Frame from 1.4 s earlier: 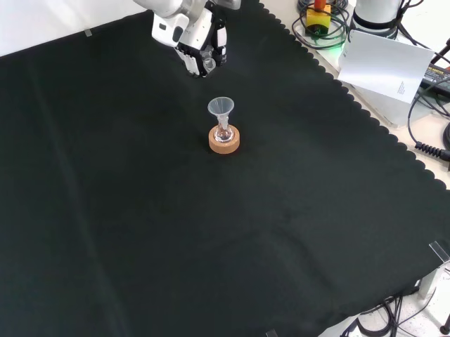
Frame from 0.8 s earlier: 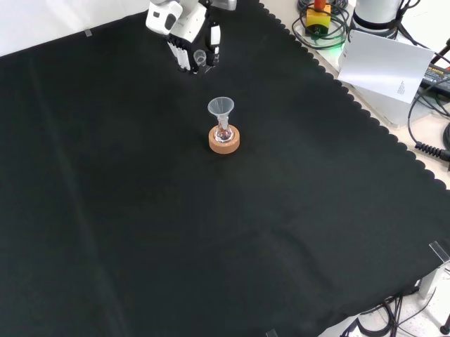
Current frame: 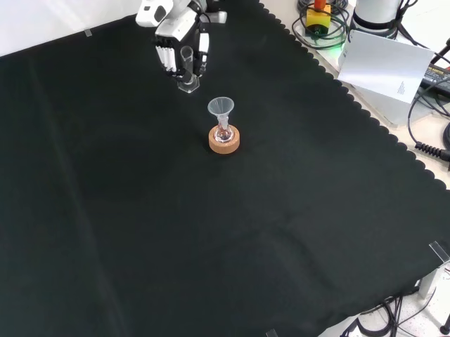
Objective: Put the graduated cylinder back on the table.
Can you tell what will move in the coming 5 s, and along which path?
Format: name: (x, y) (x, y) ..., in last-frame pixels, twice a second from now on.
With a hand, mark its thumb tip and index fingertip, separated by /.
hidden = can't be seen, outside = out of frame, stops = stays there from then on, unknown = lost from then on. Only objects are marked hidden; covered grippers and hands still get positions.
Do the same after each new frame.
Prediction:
clear graduated cylinder: (188, 69) (183, 78) (179, 85) (176, 89) (175, 91) (174, 93) (174, 94) (172, 93) (171, 91) stops
white and black robot hand: (198, 74)/(181, 79) (193, 84)/(176, 87) (188, 92)/(173, 93) (186, 96)/(170, 98) (184, 98)/(169, 100) (183, 100)/(168, 101) (183, 101)/(167, 103) (181, 100)/(166, 102) (179, 97)/(165, 100) (178, 96)/(164, 100) (176, 94)/(161, 99)

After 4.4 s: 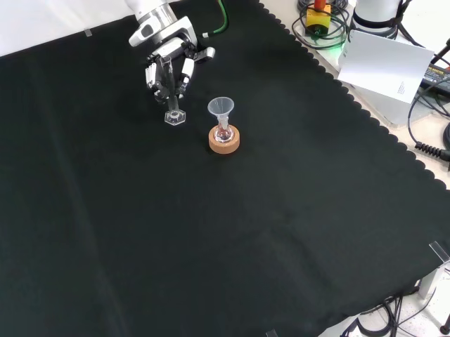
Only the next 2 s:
white and black robot hand: (179, 96)/(164, 100) (176, 94)/(161, 99) (178, 93)/(156, 100) (179, 85)/(143, 92) (178, 71)/(133, 73)

